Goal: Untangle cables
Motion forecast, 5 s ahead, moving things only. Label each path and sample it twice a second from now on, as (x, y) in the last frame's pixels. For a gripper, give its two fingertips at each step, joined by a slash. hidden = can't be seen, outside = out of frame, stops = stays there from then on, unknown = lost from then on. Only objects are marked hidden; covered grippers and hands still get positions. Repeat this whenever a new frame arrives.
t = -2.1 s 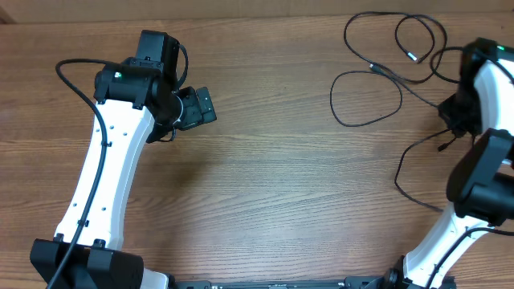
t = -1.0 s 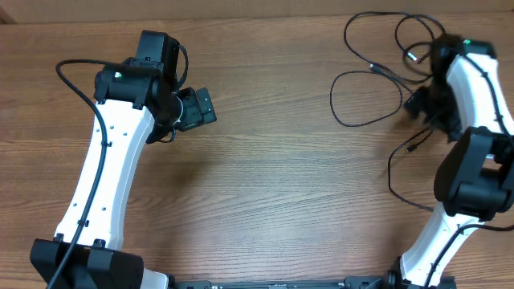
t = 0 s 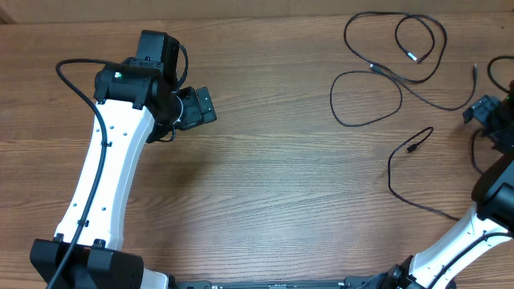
thin black USB cable: (439, 175) (430, 177) (421, 174) (410, 154) (406, 150) (419, 157) (417, 159) (387, 163) (357, 171) (351, 171) (352, 170)
robot's right gripper: (469, 123)/(496, 146) (459, 138)/(479, 155) (468, 151)/(468, 151) (498, 102)/(498, 102) (505, 78)/(505, 78) outside (511, 73)/(511, 73) (423, 107)/(423, 107) (395, 134)/(402, 139) (379, 122)/(410, 142) (322, 114)/(350, 126)

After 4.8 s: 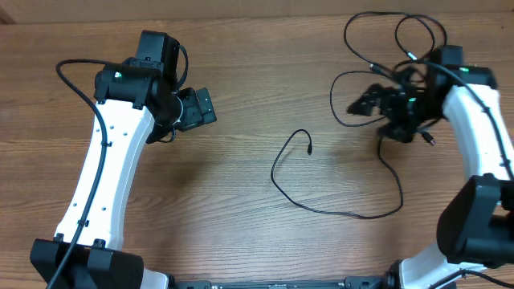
thin black USB cable: (352, 170) (352, 170) (352, 170) (353, 170) (354, 168) (356, 163) (358, 158) (356, 155) (362, 155) (360, 153) (361, 149)
robot's left gripper: (168, 131)/(209, 116) (168, 131)/(209, 116) (168, 133)/(209, 118) (168, 133)/(209, 118) (168, 131)/(209, 117) (172, 131)/(213, 119) (211, 132)/(248, 131) (256, 144)/(286, 149) (274, 161)/(301, 167) (274, 155)/(300, 156) (263, 147)/(291, 143)
robot's right gripper: (348, 113)/(375, 130) (295, 119)/(327, 128) (277, 135)/(314, 141) (280, 135)/(306, 141) (293, 140)/(293, 140) (303, 118)/(303, 118) (313, 98)/(313, 98) (306, 100)/(306, 100) (306, 97)/(306, 97) (316, 92)/(316, 92) (319, 91)/(319, 91)

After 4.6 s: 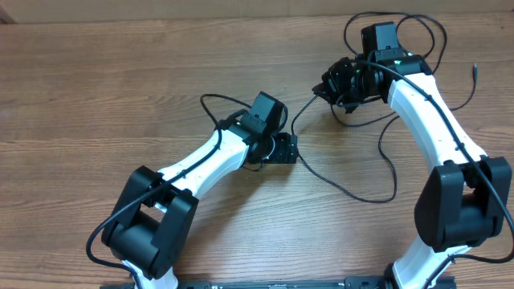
thin black USB cable: (360, 153) (361, 149) (363, 144) (369, 146) (387, 153) (418, 164) (413, 165) stops
robot's left gripper: (270, 154)/(297, 153) (264, 146)/(292, 141) (278, 149)/(306, 150) stops
robot's right gripper: (316, 92)/(316, 92) (320, 90)/(320, 90) (337, 83)/(337, 83) (349, 88)/(349, 88) (416, 110)/(416, 110) (449, 121)/(449, 121) (435, 130)/(435, 130) (419, 132)/(421, 135) (406, 134)/(423, 151) (399, 100)/(422, 121) (399, 117)/(399, 117)

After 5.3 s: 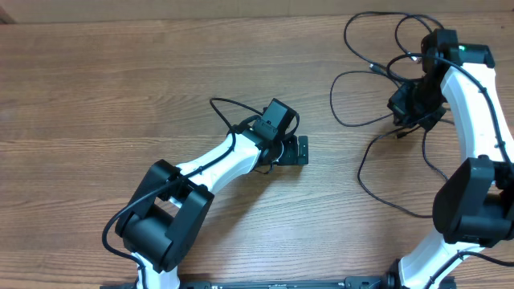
robot's right gripper: (397, 124)/(397, 124) (395, 128)/(395, 128) (405, 114)/(405, 114) (400, 131)/(400, 131) (398, 133)/(398, 133) (400, 134)/(400, 134) (395, 152)/(395, 152) (391, 159)/(391, 159) (400, 132)/(400, 132) (372, 139)/(372, 139) (374, 144)/(374, 144)

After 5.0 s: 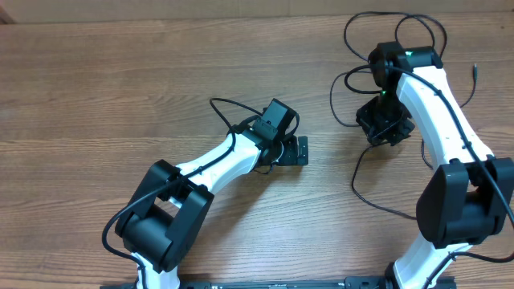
thin black USB cable: (406, 169) (406, 169) (406, 169) (406, 171) (406, 174) (407, 178) stops
robot's right gripper: (374, 144)/(374, 144) (377, 134)/(377, 134) (378, 144)/(378, 144) (379, 147)/(379, 147) (378, 159)/(378, 159) (376, 170)/(376, 170) (374, 171)/(374, 171) (371, 175)/(371, 175) (363, 179)/(363, 179) (358, 178)/(358, 178) (372, 132)/(372, 132)

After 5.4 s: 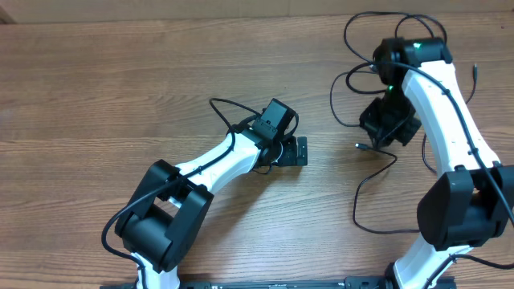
thin black USB cable: (406, 181) (406, 181) (406, 181) (406, 181) (406, 181) (406, 181) (406, 181) (405, 184) (404, 191) stops
robot's right gripper: (379, 148)/(379, 148) (376, 172)/(376, 172) (375, 176)/(375, 176) (379, 150)/(379, 150) (375, 163)/(375, 163) (381, 181)/(381, 181) (377, 179)/(377, 179) (375, 181)/(375, 181) (369, 196)/(369, 196) (363, 197)/(364, 197) (361, 191)/(362, 191)

